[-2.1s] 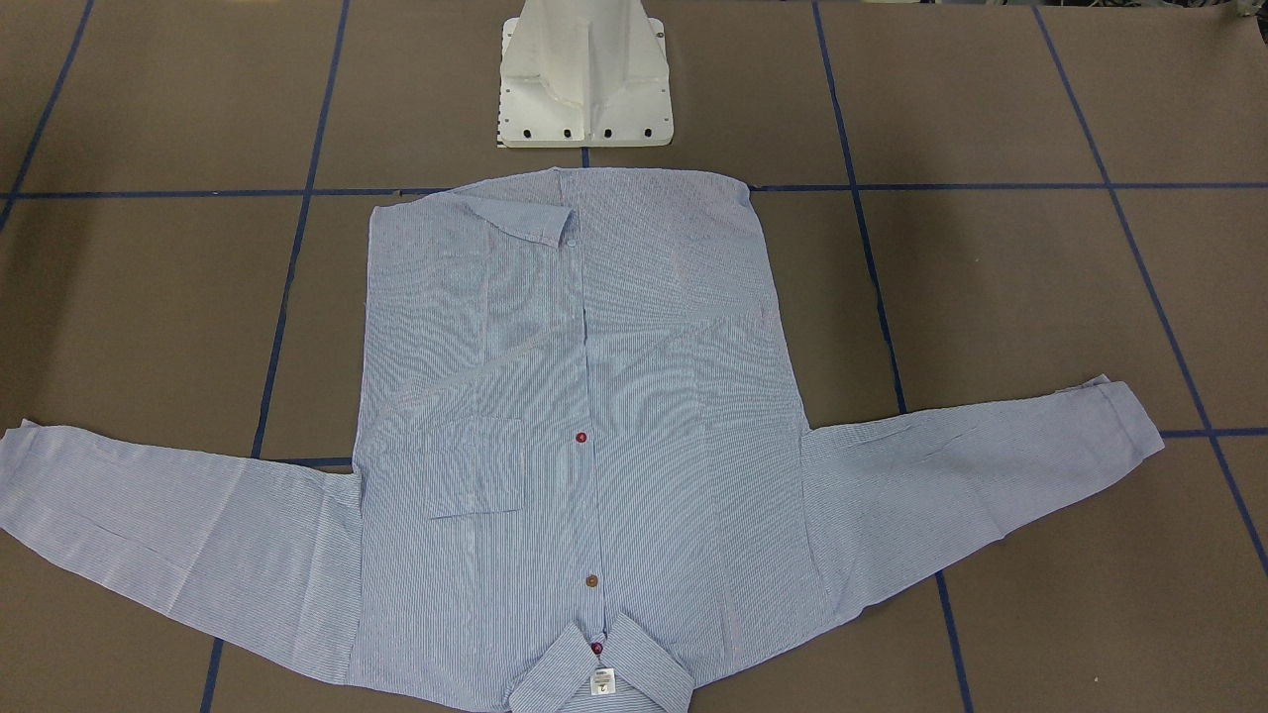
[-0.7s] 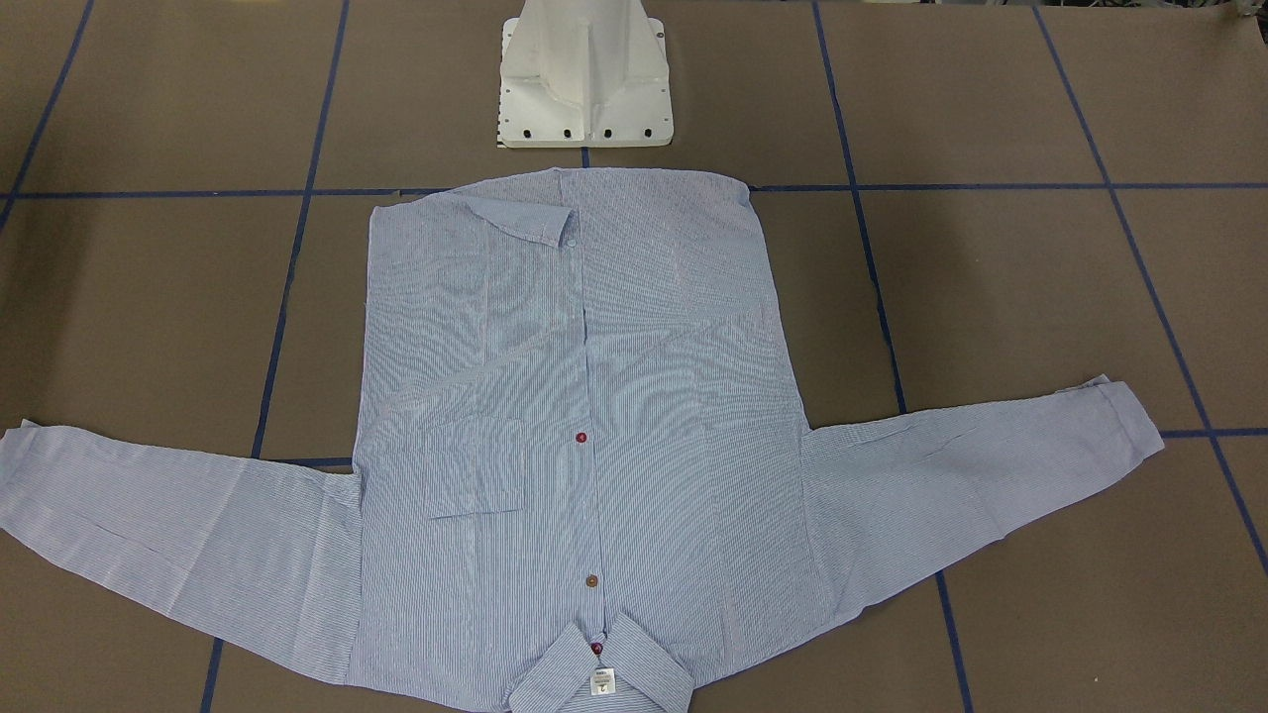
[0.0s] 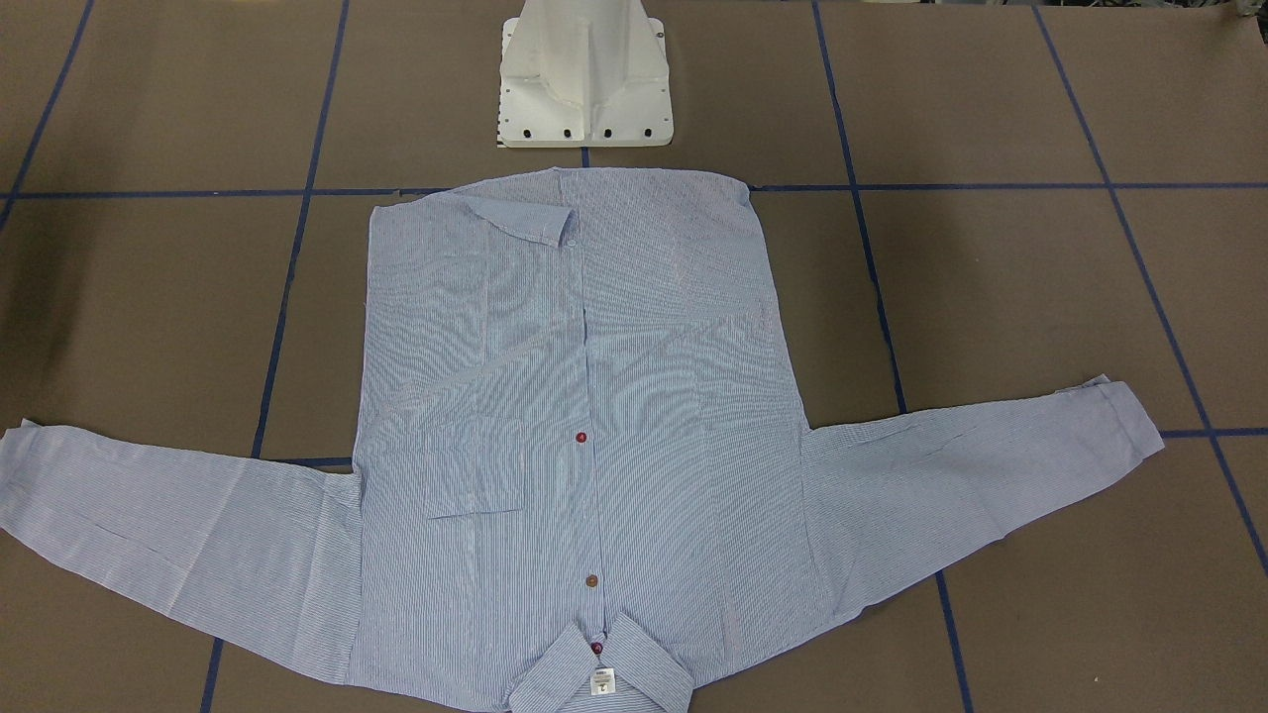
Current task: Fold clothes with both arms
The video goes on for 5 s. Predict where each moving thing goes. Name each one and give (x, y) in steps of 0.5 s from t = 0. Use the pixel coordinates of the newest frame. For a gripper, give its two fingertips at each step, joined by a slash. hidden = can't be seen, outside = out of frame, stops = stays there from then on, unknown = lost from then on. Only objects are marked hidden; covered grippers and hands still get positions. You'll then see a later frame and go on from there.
robot's right gripper: outside (10, 430)/outside (17, 432)/outside (35, 430)/outside (37, 430)/outside (29, 433)/(2, 434) (26, 432)/(1, 433) (22, 433)/(4, 433) (11, 438)/(10, 438) (9, 443)/(8, 443) (80, 428)/(79, 429)

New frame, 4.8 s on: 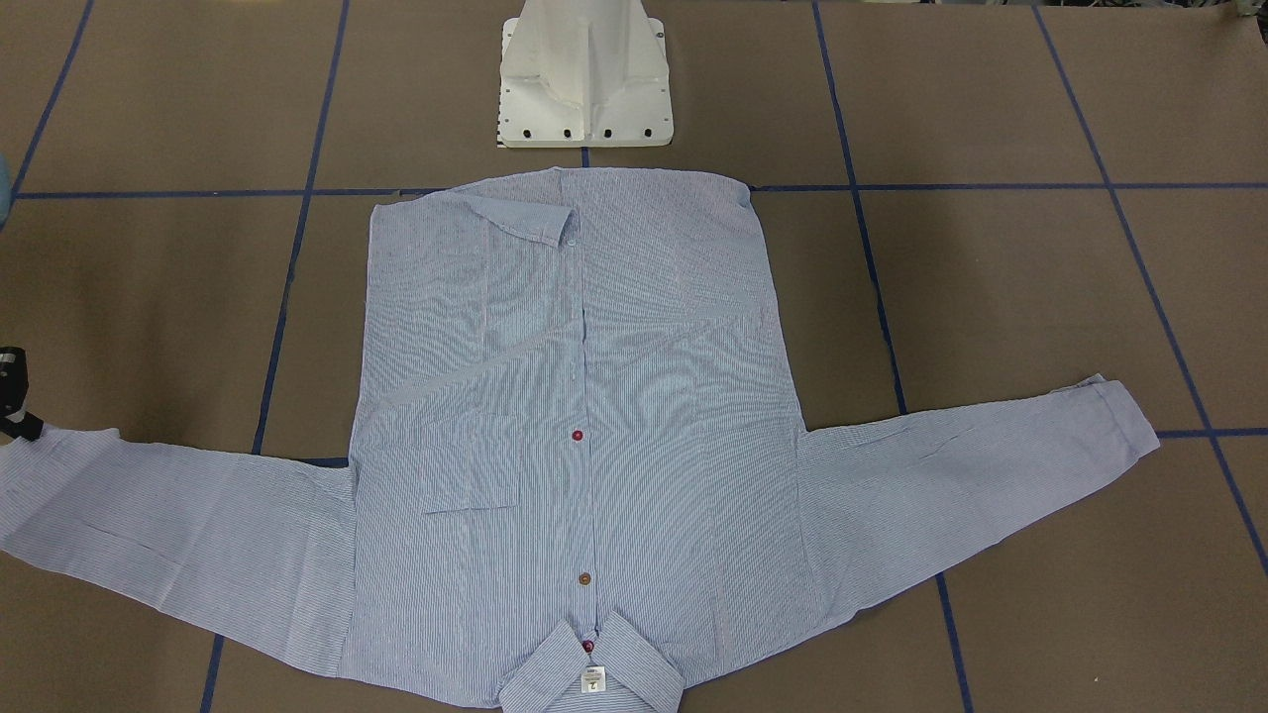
light blue striped shirt: (561, 463) (589, 459) (616, 456) (632, 453) stops
robot's left gripper: outside outside outside outside outside outside outside outside outside/(1238, 355) (1243, 377)/(1173, 378) (1206, 394)/(1145, 399)
robot's right gripper: (37, 433)/(35, 434) (227, 419)/(226, 420) (407, 409)/(406, 410) (509, 400)/(508, 401) (563, 419)/(562, 420) (619, 437)/(618, 438) (692, 420)/(679, 431) (734, 385)/(676, 430) (664, 373)/(588, 408) (437, 402)/(344, 424) (299, 383)/(199, 406)

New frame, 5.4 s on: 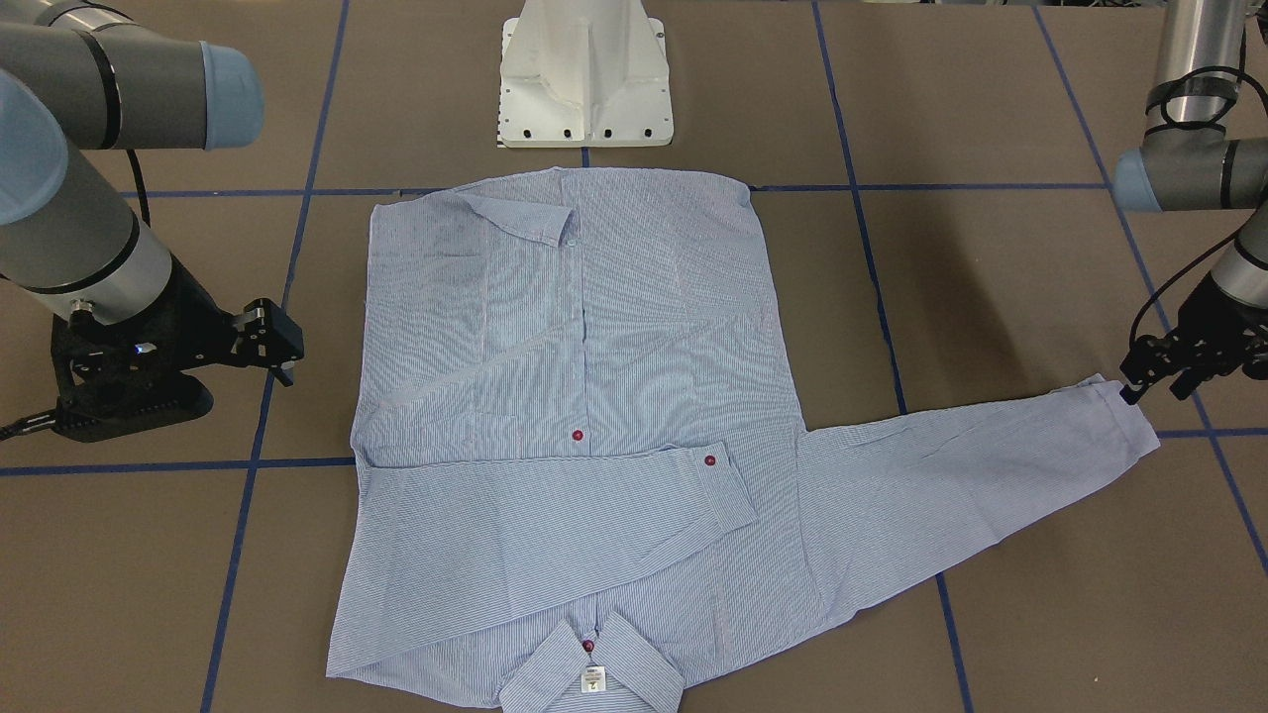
light blue striped shirt: (636, 452) (636, 452) (636, 452) (636, 452) (636, 452) (637, 452) (637, 452) (628, 453) (597, 452) (587, 448) (578, 445)
robot's left gripper: (1175, 397)/(1127, 401) (1148, 395)/(1101, 397) (1139, 398)/(1102, 400) (1132, 400)/(1107, 401) (1123, 401)/(1116, 401) (1118, 401)/(1117, 401) (1111, 409)/(1111, 409) (1033, 420)/(1033, 420) (815, 391)/(814, 391) (694, 366)/(693, 366) (630, 336)/(629, 337)
robot's right gripper: (287, 378)/(187, 400) (292, 371)/(193, 394) (296, 369)/(197, 392) (298, 367)/(199, 391) (298, 365)/(199, 389) (295, 365)/(196, 389) (281, 363)/(182, 385) (247, 361)/(148, 380) (223, 353)/(124, 370) (218, 350)/(119, 367) (215, 343)/(116, 360)

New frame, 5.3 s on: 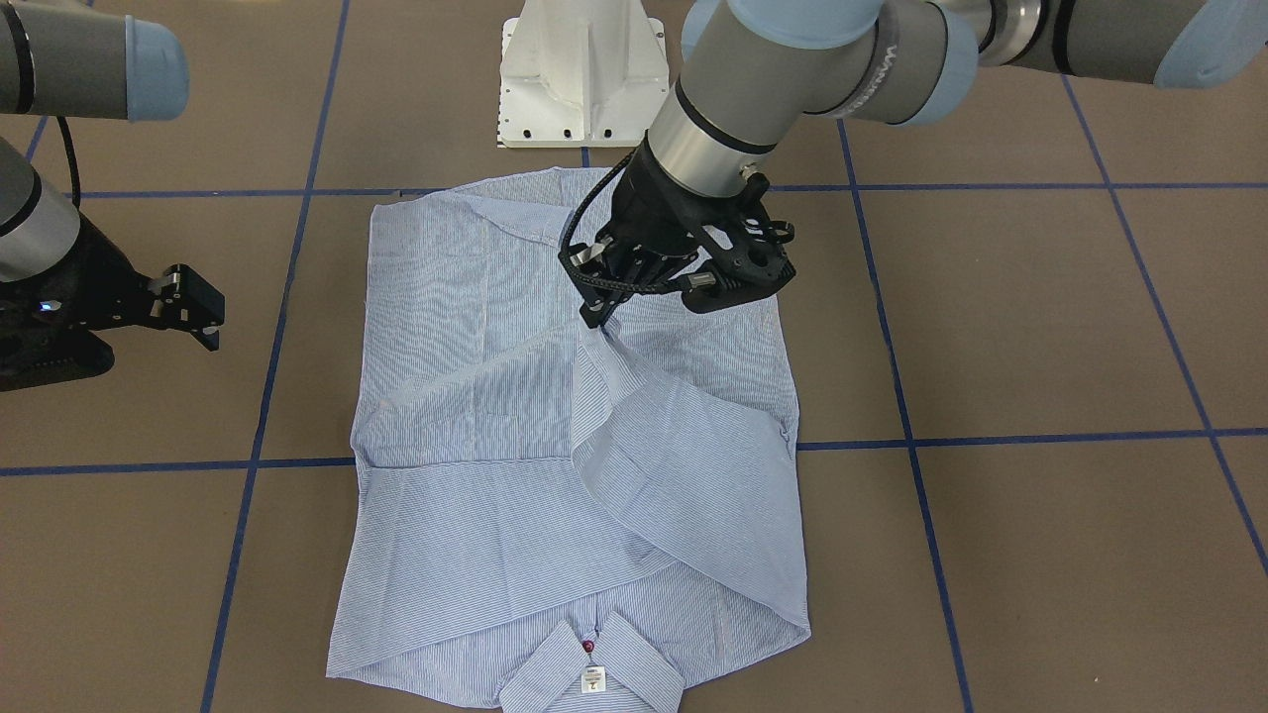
robot's left gripper: (592, 319)/(591, 319) (569, 338)/(568, 338) (517, 338)/(517, 338) (488, 338)/(482, 339) (497, 331)/(441, 329) (562, 327)/(494, 326) (634, 268)/(562, 263) (698, 223)/(625, 214) (710, 215)/(637, 207) stops
robot's right gripper: (214, 342)/(115, 359) (215, 344)/(118, 360) (220, 343)/(123, 359) (224, 342)/(127, 358) (236, 337)/(140, 355) (284, 312)/(197, 329) (350, 275)/(276, 284) (391, 248)/(326, 254) (422, 217)/(360, 221) (405, 215)/(345, 217) (395, 217)/(356, 219)

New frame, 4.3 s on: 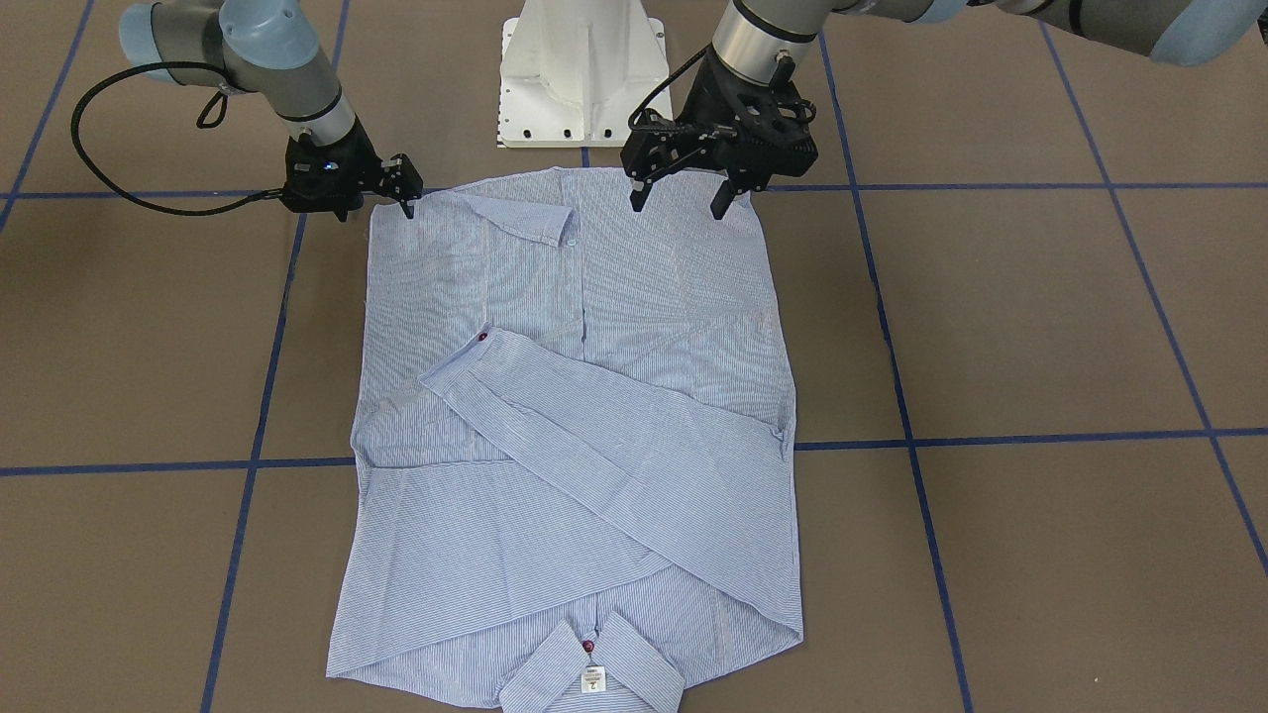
robot's right gripper: (410, 215)/(348, 218) (401, 215)/(349, 217) (392, 217)/(358, 218) (392, 214)/(362, 214) (393, 209)/(363, 209) (394, 204)/(367, 205) (391, 203)/(373, 203) (383, 202)/(382, 202) (380, 206)/(380, 206) (394, 206)/(365, 207) (405, 204)/(346, 205)

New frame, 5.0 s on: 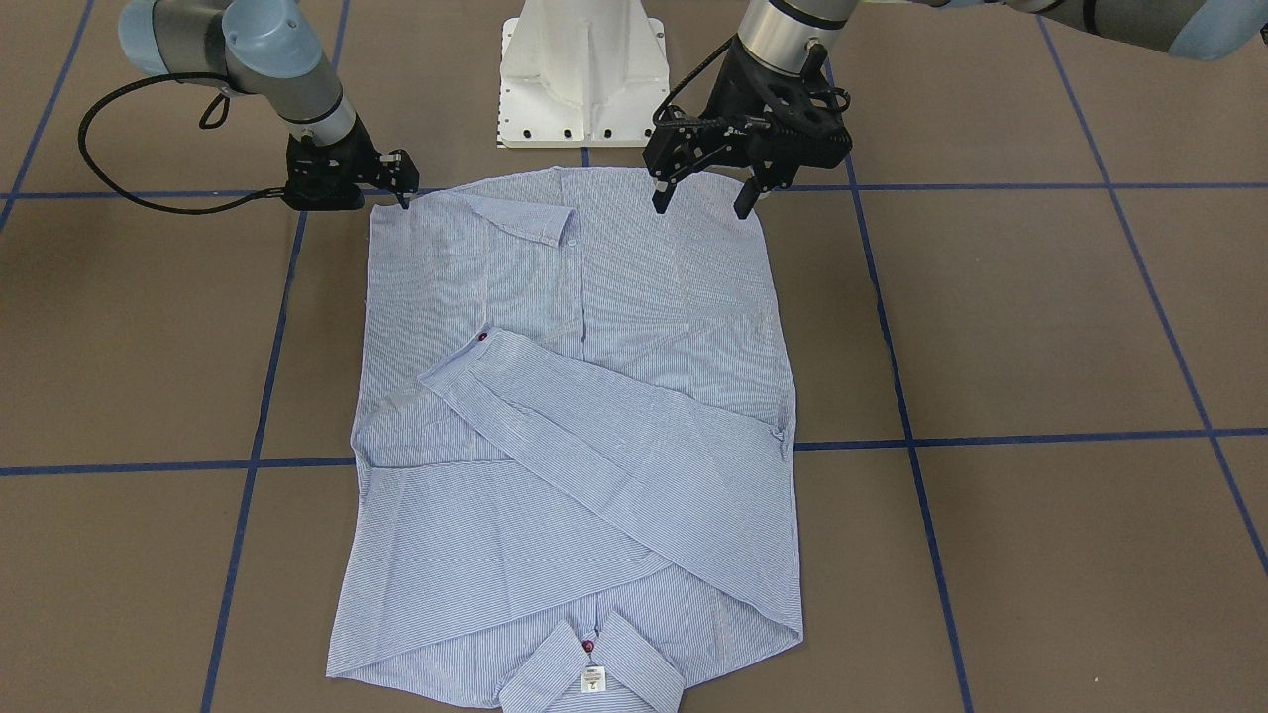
robot's left gripper: (735, 215)/(661, 208) (735, 215)/(661, 208) (736, 215)/(661, 208) (740, 208)/(665, 202) (742, 205)/(666, 199) (746, 206)/(671, 201) (780, 215)/(710, 218) (772, 191)/(711, 202) (769, 185)/(717, 201) (765, 204)/(728, 217) (756, 201)/(730, 211)
robot's right gripper: (405, 204)/(346, 205) (397, 209)/(353, 209) (394, 213)/(355, 213) (390, 214)/(364, 214) (384, 214)/(377, 214) (388, 209)/(388, 209) (391, 211)/(390, 211) (393, 210)/(392, 210) stops

